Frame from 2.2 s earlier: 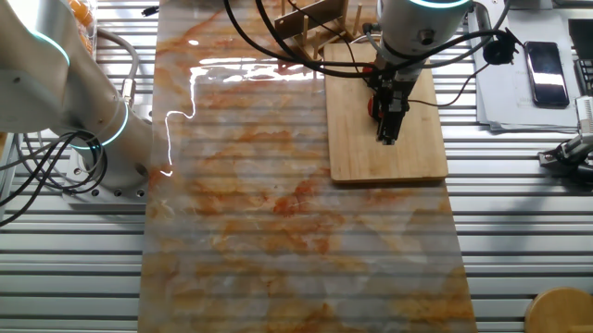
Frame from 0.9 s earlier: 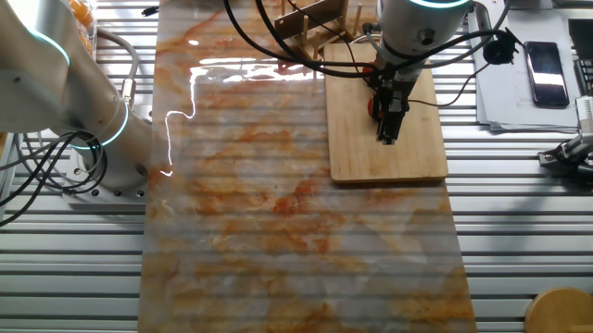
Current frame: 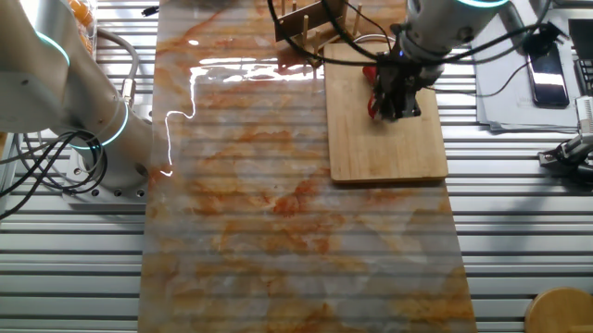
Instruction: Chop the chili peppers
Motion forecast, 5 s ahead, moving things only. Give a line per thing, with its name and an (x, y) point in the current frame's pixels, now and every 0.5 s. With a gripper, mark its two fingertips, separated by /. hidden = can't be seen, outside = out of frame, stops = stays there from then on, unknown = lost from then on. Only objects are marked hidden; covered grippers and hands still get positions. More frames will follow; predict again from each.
gripper: (377, 106)/(381, 122) (389, 88)/(389, 88) (385, 85)/(385, 85) (387, 85)/(387, 85) (386, 86)/(386, 86) (379, 52)/(379, 52) (362, 14)/(362, 14) (360, 10)/(360, 10) outside outside outside

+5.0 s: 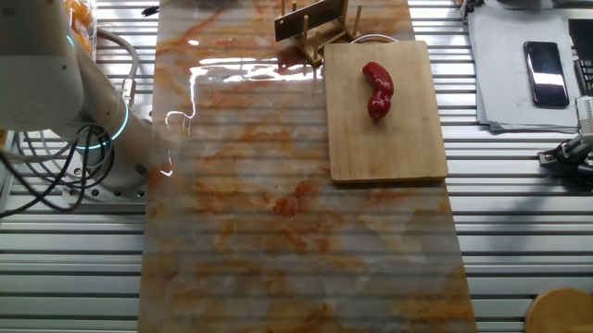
gripper: outside outside/(335, 5) outside/(335, 3) outside/(335, 5) (332, 2)/(335, 9) (333, 6)/(336, 13) (333, 10)/(336, 17) (331, 16)/(334, 22) (331, 17)/(334, 23) (331, 18)/(333, 24) (334, 17)/(335, 17)

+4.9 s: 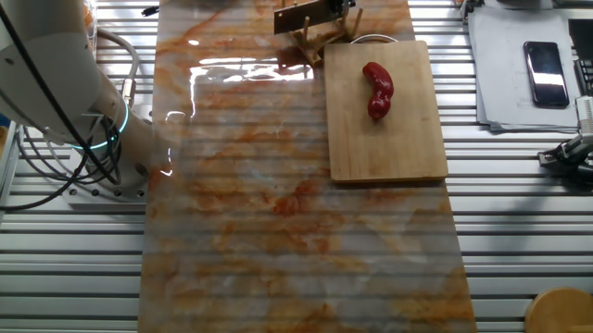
steel cleaver: (326, 9) (314, 4) (309, 3) (313, 5) (369, 7) (373, 17) (373, 16) (380, 22) (392, 38) (404, 53) (417, 70)
gripper: (333, 18)/(334, 19) (338, 4)/(339, 4) outside outside (381, 9)/(381, 10) (381, 27)/(382, 28) (383, 20)/(383, 21) (383, 20)/(383, 20) (380, 20)/(380, 21) (405, 62)/(406, 62) (418, 78)/(419, 78)

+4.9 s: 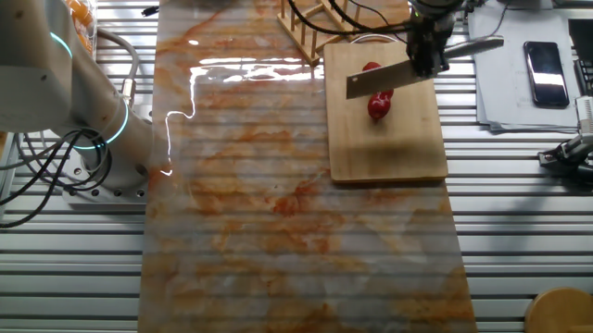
steel cleaver: (417, 69) (418, 71) (417, 79) (414, 80) (414, 79) (408, 80) (404, 84) (401, 87) (395, 90) stops
gripper: (419, 78)/(419, 79) (419, 81)/(419, 81) (418, 87)/(418, 87) (414, 90)/(414, 90) (415, 90)/(415, 90) (409, 90)/(409, 91) (401, 95)/(401, 95) (401, 96)/(401, 96) (396, 100)/(396, 101) (398, 99)/(398, 100) (393, 100)/(393, 100)

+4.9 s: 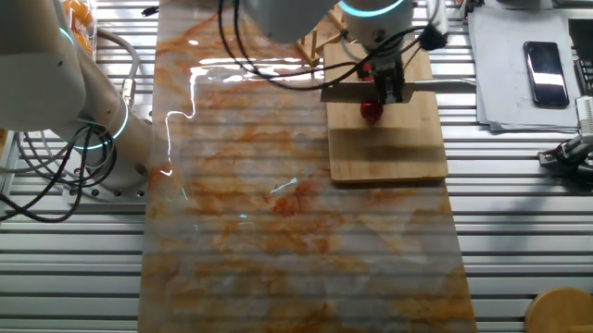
steel cleaver: (390, 91) (395, 93) (403, 91) (415, 102) (406, 102) (400, 103) (391, 107) (391, 109) (391, 111) (398, 109) (407, 91)
red chili pepper: (373, 93) (375, 93) (379, 91) (389, 90) (384, 92) (379, 95) (372, 99) (372, 99) (372, 100) (372, 94) (370, 93)
red chili end piece: (372, 112) (375, 113) (380, 109) (392, 112) (386, 113) (380, 117) (373, 123) (374, 124) (378, 130) (377, 137) (376, 138)
gripper: (394, 99)/(394, 100) (401, 101)/(401, 102) (409, 97)/(409, 98) (420, 110)/(420, 111) (410, 107)/(410, 107) (401, 113)/(401, 113) (397, 114)/(398, 114) (395, 116)/(395, 116) (395, 118)/(395, 119) (404, 116)/(404, 117) (413, 100)/(413, 100)

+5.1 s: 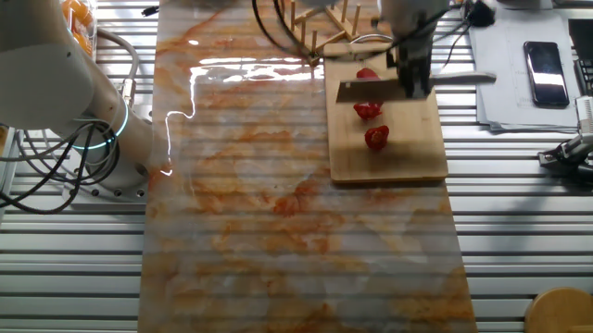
steel cleaver: (409, 87) (410, 80) (410, 80) (410, 76) (408, 70) (403, 74) (399, 76) (397, 75) (396, 77) stops
gripper: (412, 90)/(412, 90) (414, 89)/(414, 90) (413, 91)/(413, 91) (413, 85)/(413, 85) (411, 81)/(411, 81) (404, 85)/(404, 85) (402, 86)/(402, 86) stops

